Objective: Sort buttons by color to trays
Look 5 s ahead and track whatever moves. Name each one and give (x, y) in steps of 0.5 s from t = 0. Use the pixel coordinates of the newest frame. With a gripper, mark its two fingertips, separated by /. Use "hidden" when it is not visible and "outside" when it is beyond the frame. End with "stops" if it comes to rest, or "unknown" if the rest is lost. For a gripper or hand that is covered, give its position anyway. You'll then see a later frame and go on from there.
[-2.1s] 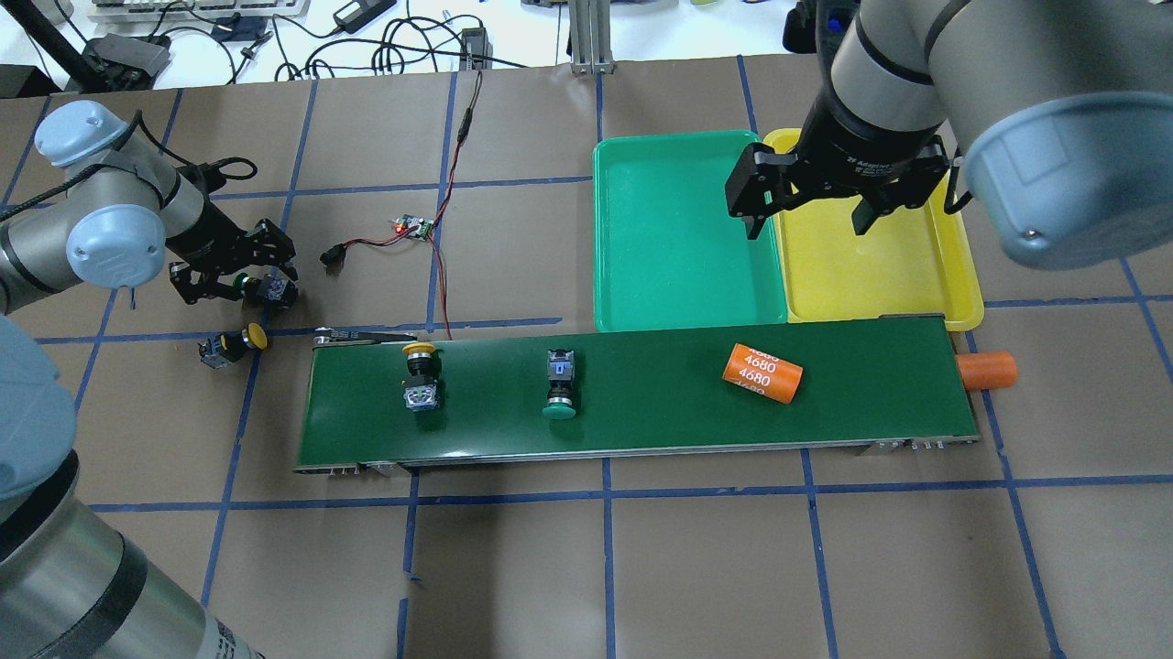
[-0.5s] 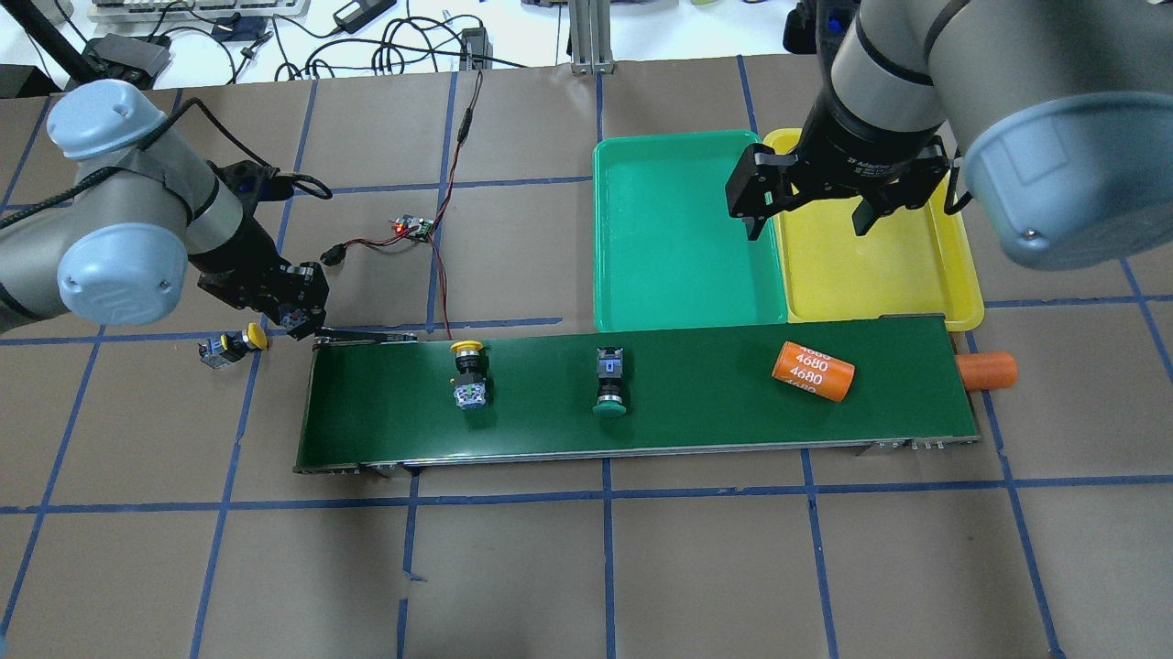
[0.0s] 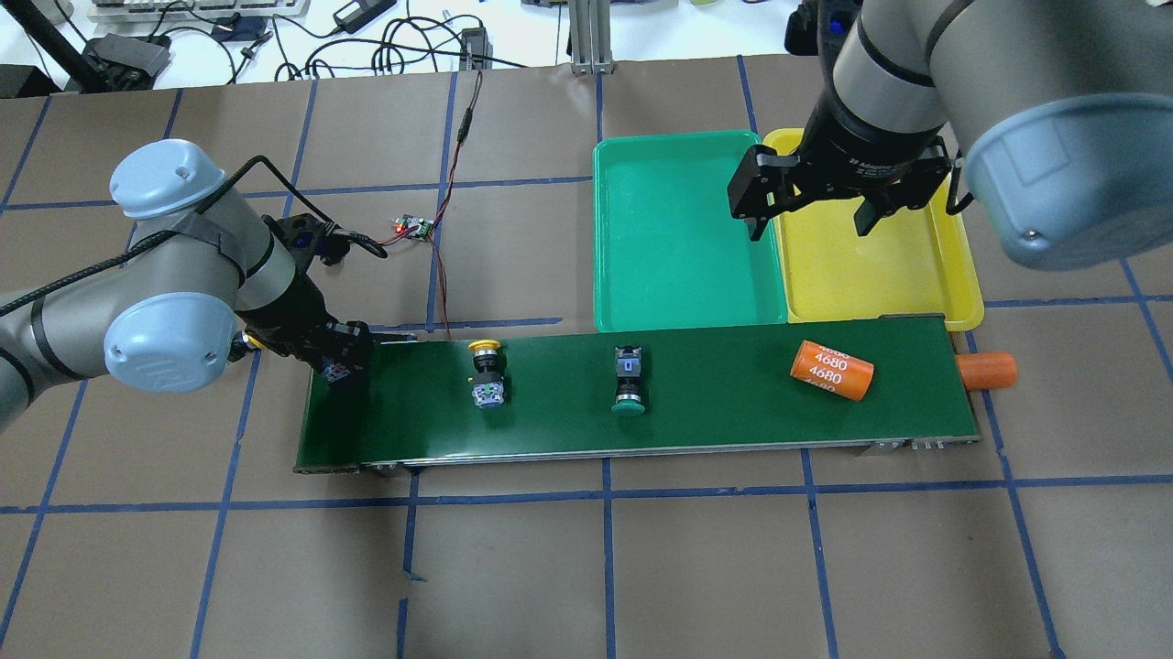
green push button: (334, 362) (350, 373) (360, 364) (374, 364) (387, 364) (402, 364) (417, 364) (433, 364) (447, 364) (461, 363) (474, 362)
green push button: (629, 381) (642, 379) (657, 379) (671, 378) (685, 377) (700, 377) (716, 377) (731, 377) (745, 374) (759, 371) (757, 332)
yellow push button: (486, 373) (501, 373) (516, 372) (529, 372) (543, 372) (557, 371) (572, 370) (586, 370) (600, 369) (614, 368) (629, 367)
orange cylinder marked 4680: (832, 370) (846, 370) (860, 372) hidden hidden hidden hidden hidden hidden hidden (1015, 412)
robot's left gripper: (326, 368)/(361, 372) (322, 372)/(376, 380) (252, 325)/(319, 328) (196, 313)/(255, 324) (197, 326)/(241, 350) (210, 336)/(249, 362) (215, 336)/(253, 362) (206, 327)/(246, 353) (211, 328)/(249, 353) (225, 333)/(241, 345) (217, 320)/(234, 326)
robot's right gripper: (758, 229)/(855, 226) (761, 228)/(859, 224) (744, 277)/(831, 274) (737, 357)/(814, 352) (739, 382)/(812, 376) (740, 366)/(814, 361) (734, 361)/(808, 358) (732, 361)/(805, 358) (730, 367)/(802, 363) (739, 373)/(791, 371) (749, 338)/(774, 337)

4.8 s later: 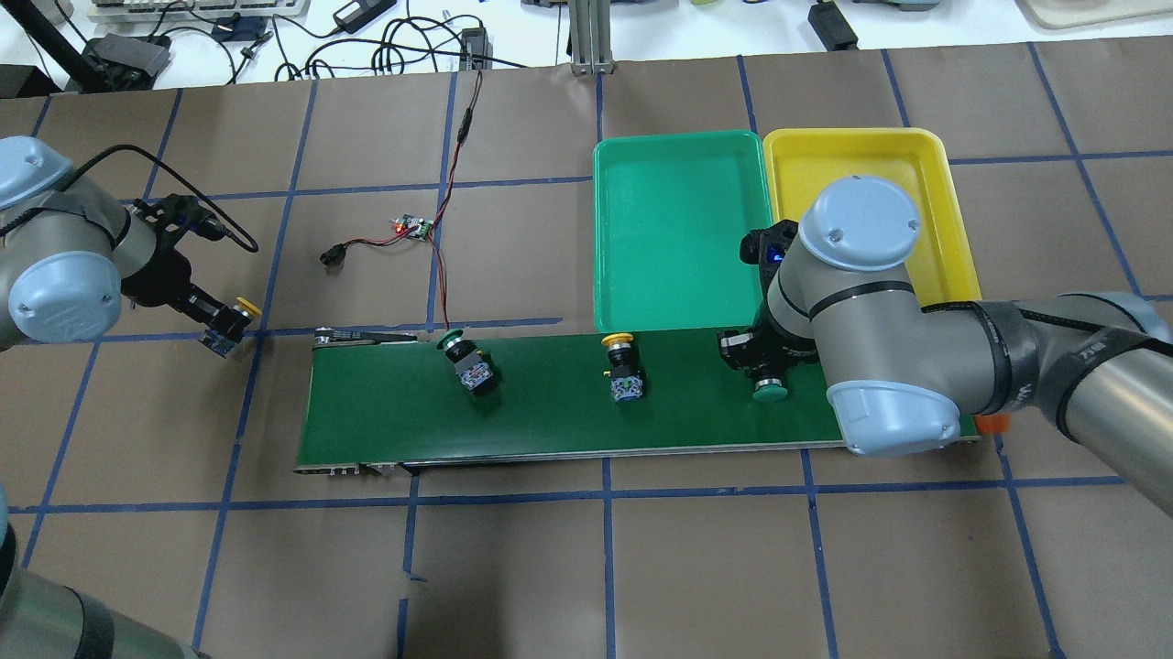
green push button: (469, 362) (483, 361) (496, 361) (511, 361) (524, 361) (537, 360) (549, 359) (565, 358) (583, 357) (597, 355) (609, 355)
green push button: (768, 370) (740, 270) (710, 226) (697, 222) stops
yellow push button: (623, 368) (638, 367) (652, 366) (666, 365) (681, 364) (694, 363) (705, 362) (725, 362) (745, 360) (766, 285) (804, 261)
yellow push button: (229, 328) (254, 316) (300, 332) (332, 379) (366, 390) (388, 388) (401, 388) (416, 386) (435, 386) (448, 385) (461, 384)
orange cylinder marked 4680: (984, 401) (1066, 429) (1136, 449) (1167, 464) hidden hidden hidden hidden hidden hidden hidden
robot's left gripper: (221, 326)/(236, 334) (229, 312)/(250, 314) (290, 331)/(314, 329) (318, 384)/(343, 382) (295, 380)/(352, 376) (236, 306)/(312, 300) (180, 259)/(267, 256) (219, 257)/(309, 255) (258, 274)/(348, 273) (261, 283)/(350, 283) (261, 284)/(350, 284)
robot's right gripper: (752, 366)/(777, 365) (735, 270)/(759, 268) (708, 218)/(740, 216) (703, 220)/(772, 217) (747, 288)/(825, 280) (751, 344)/(828, 335) (720, 356)/(793, 349) (713, 372)/(779, 365) (731, 375)/(761, 372) (751, 303)/(782, 302) (808, 232)/(836, 232)

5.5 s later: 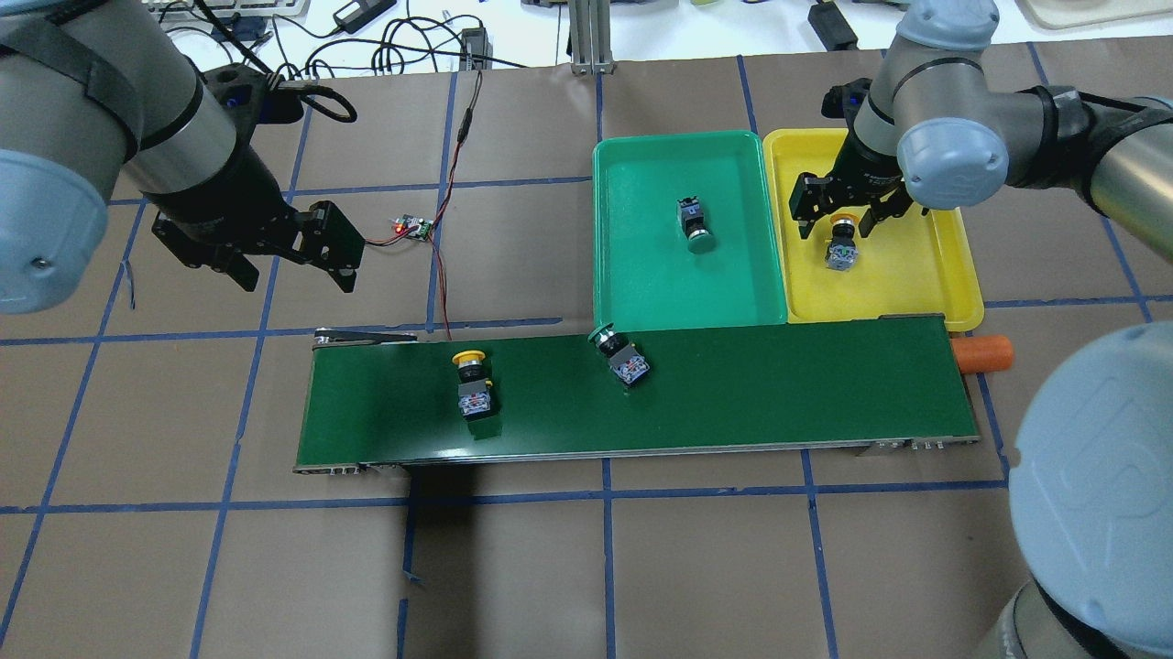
green push button: (621, 355) (636, 355) (652, 355) (669, 355) (682, 354) (700, 347) (703, 305) (702, 253) (699, 226) (693, 219) (689, 214)
green push button: (695, 221) (695, 221) (695, 221) (695, 221) (695, 221) (695, 221) (695, 221) (695, 221) (693, 237) (691, 265) (689, 282)
yellow push button: (473, 384) (488, 383) (504, 383) (520, 383) (534, 381) (550, 379) (565, 379) (580, 379) (594, 378) (606, 378) (622, 376)
robot's right gripper: (806, 230)/(867, 229) (785, 271)/(855, 265) (776, 378)/(843, 356) (723, 399)/(784, 366) (695, 380)/(751, 347) (690, 360)/(741, 330) (702, 345)/(728, 330) (698, 267)/(724, 253) (696, 231)/(730, 214) (709, 254)/(769, 229) (756, 323)/(824, 303)

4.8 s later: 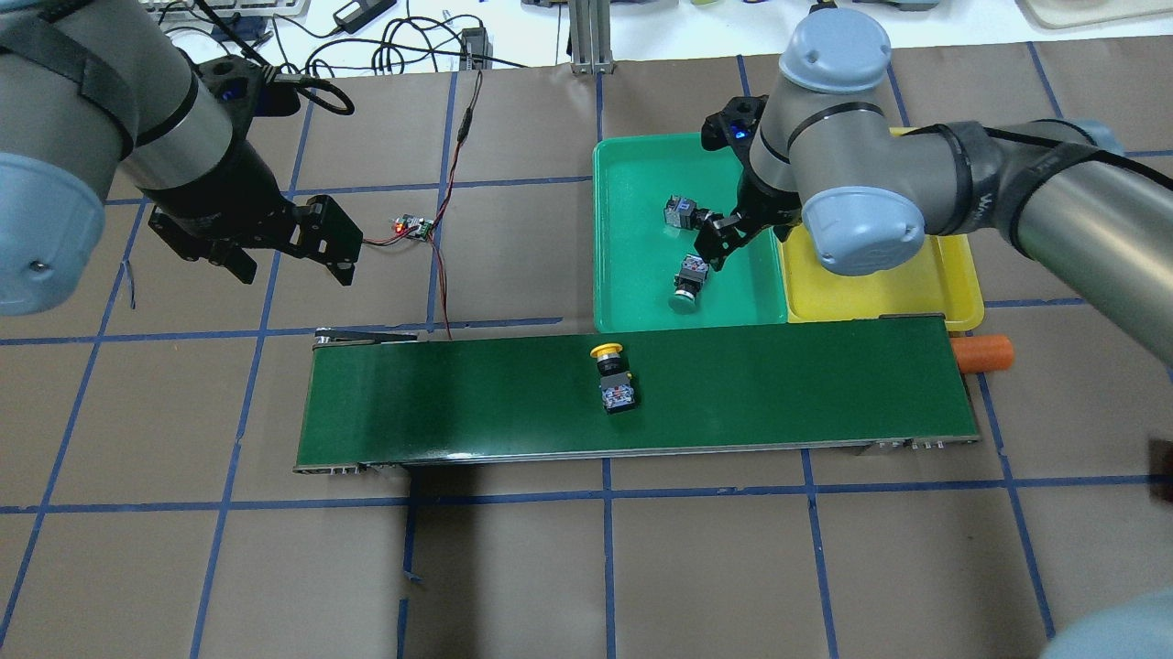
yellow push button: (614, 377) (636, 375) (651, 375) (669, 374) (678, 373) (692, 362) (721, 324) (798, 249) stops
robot's right gripper: (746, 289)/(810, 266) (758, 358)/(831, 347) (734, 364)/(809, 363) (679, 379)/(753, 381) (670, 383)/(743, 384) (678, 386)/(733, 385) (694, 327)/(726, 328) (765, 236)/(796, 237) (824, 216)/(870, 218) (834, 183)/(917, 184) (804, 187)/(904, 179)

